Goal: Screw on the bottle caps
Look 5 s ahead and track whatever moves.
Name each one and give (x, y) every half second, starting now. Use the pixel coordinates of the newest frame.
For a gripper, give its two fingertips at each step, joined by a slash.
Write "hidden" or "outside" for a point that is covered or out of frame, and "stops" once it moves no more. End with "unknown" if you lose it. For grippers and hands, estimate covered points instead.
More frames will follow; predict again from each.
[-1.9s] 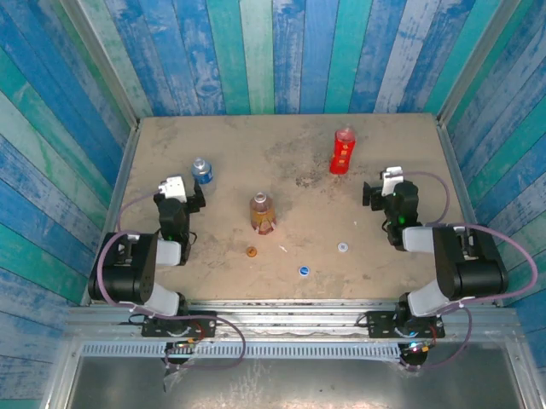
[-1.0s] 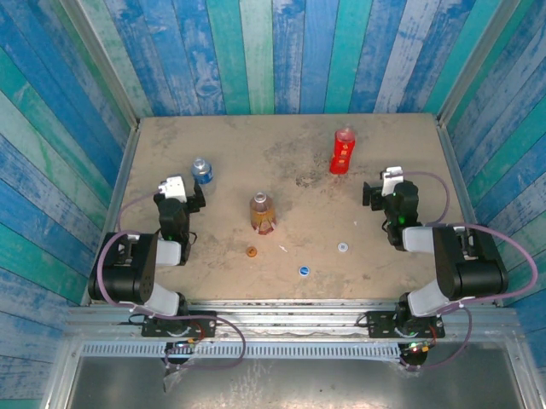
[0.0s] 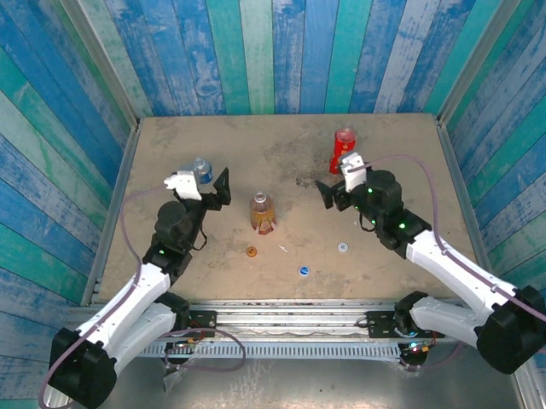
amber tea bottle: (263, 214) (263, 214) (263, 214) (270, 213) (283, 211) stops
robot's left gripper: (197, 169)/(226, 170) (207, 187)/(235, 198) (217, 207)/(242, 225) (231, 200)/(253, 218) (256, 200)/(277, 217) (272, 193)/(292, 214) (280, 195)/(293, 210) (282, 196)/(292, 209) (281, 199)/(290, 212) stops
robot's right gripper: (317, 182)/(346, 165) (259, 204)/(273, 189) (252, 200)/(260, 192) (256, 197)/(261, 191) (278, 185)/(285, 180) (279, 191)/(285, 186) (279, 191)/(285, 186) (277, 194)/(289, 183) (310, 194)/(334, 186) (337, 236)/(354, 232) (335, 245)/(347, 243)

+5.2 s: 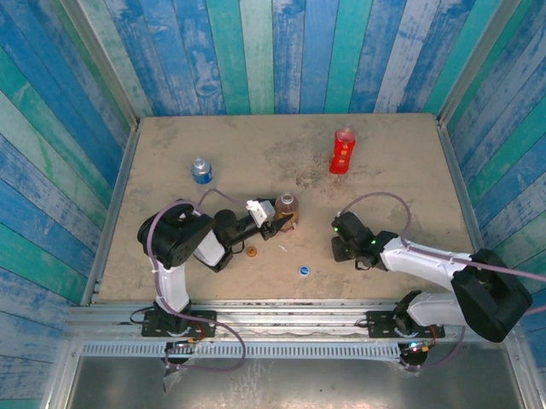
robot's right gripper: (335, 246)/(347, 244) (336, 245)/(345, 243) (330, 231)/(340, 229) (322, 221)/(336, 217) (324, 237)/(337, 233) (324, 236)/(336, 233) (325, 235)/(333, 233) (312, 216)/(321, 213) (290, 200)/(299, 196) (281, 198)/(290, 194) (283, 198)/(291, 193)

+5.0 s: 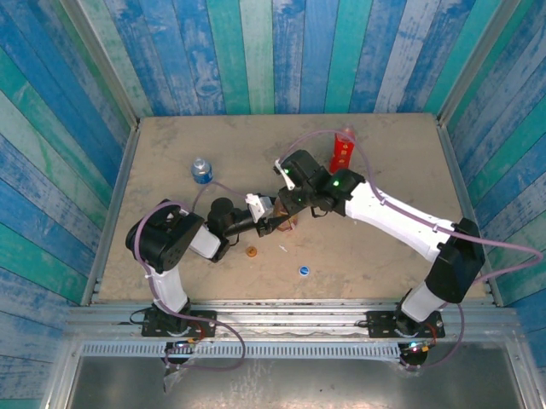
robot's right gripper: (283, 198)/(291, 193) (283, 199)/(291, 194) (280, 205)/(299, 192) (289, 187)/(299, 182) (288, 190)/(294, 188) (288, 189)/(293, 187) (288, 188)/(290, 187) (285, 187)/(289, 186) (279, 187)/(291, 181) (281, 194)/(290, 188) (282, 199)/(287, 192)

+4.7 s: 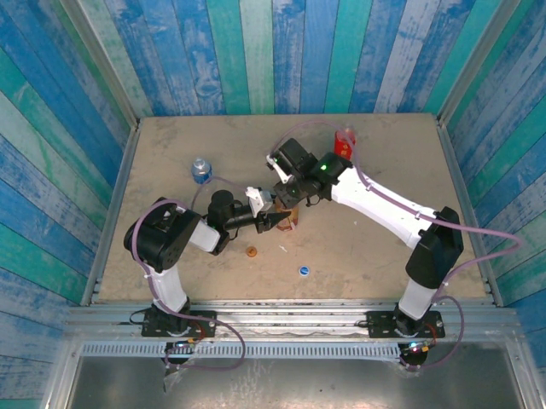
amber tea bottle: (287, 211) (287, 214) (288, 218) (288, 221) stops
robot's left gripper: (284, 200)/(290, 214) (286, 207)/(290, 221) (286, 207)/(289, 221) (286, 208)/(290, 222) (287, 209)/(290, 223) (289, 216)/(290, 230) (286, 210)/(290, 223) (287, 207)/(291, 218) (287, 207)/(291, 219) stops
robot's right gripper: (282, 194)/(290, 189) (284, 203)/(288, 196) (285, 203)/(289, 196) (284, 203)/(291, 198) (280, 204)/(299, 186) (289, 212)/(292, 193) (281, 188)/(294, 173) (283, 192)/(297, 184) (283, 193)/(293, 188) (286, 195)/(294, 191) (288, 201)/(292, 195)

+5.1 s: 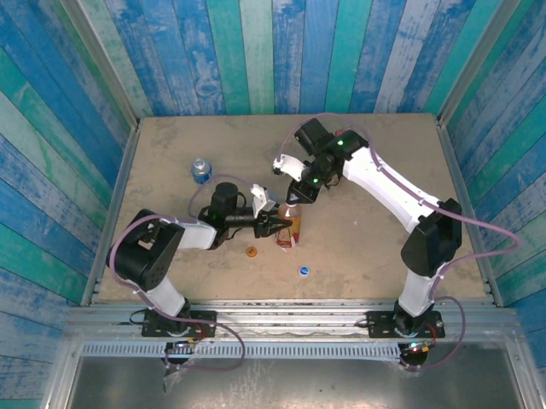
robot's right gripper: (288, 202)/(291, 196) (285, 208)/(291, 186) (285, 198)/(300, 185) (287, 199)/(299, 193) (288, 201)/(297, 198) (287, 203)/(296, 199) (288, 203)/(296, 199) (290, 207)/(294, 201) (292, 209)/(291, 202) (291, 213)/(294, 206) (290, 212)/(297, 208)

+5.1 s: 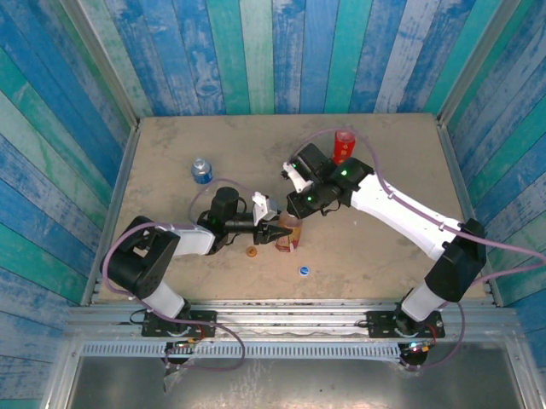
amber tea bottle: (289, 230) (288, 228) (288, 228) (287, 228) (287, 228) (287, 228) (288, 228) (289, 231) (285, 232) (284, 224) (282, 206)
white bottle cap: hidden (291, 208) (291, 208) (290, 208) (288, 208) (288, 209) (287, 210) (286, 211) (283, 212) (283, 204) (286, 186)
robot's left gripper: (288, 217)/(291, 231) (287, 216)/(290, 229) (287, 217)/(289, 231) (287, 218)/(289, 231) (282, 210)/(288, 222) (280, 210)/(286, 223) (287, 218)/(289, 233) (287, 219)/(288, 234) (286, 212)/(289, 237) (286, 212)/(289, 230) (280, 187)/(292, 201)
robot's right gripper: (290, 212)/(297, 208) (287, 212)/(302, 196) (294, 217)/(295, 202) (290, 213)/(290, 205) (283, 204)/(289, 198) (279, 207)/(293, 192) (284, 219)/(285, 205) (283, 220)/(282, 211) (280, 219)/(279, 210) (279, 215)/(279, 206) (282, 184)/(290, 180)

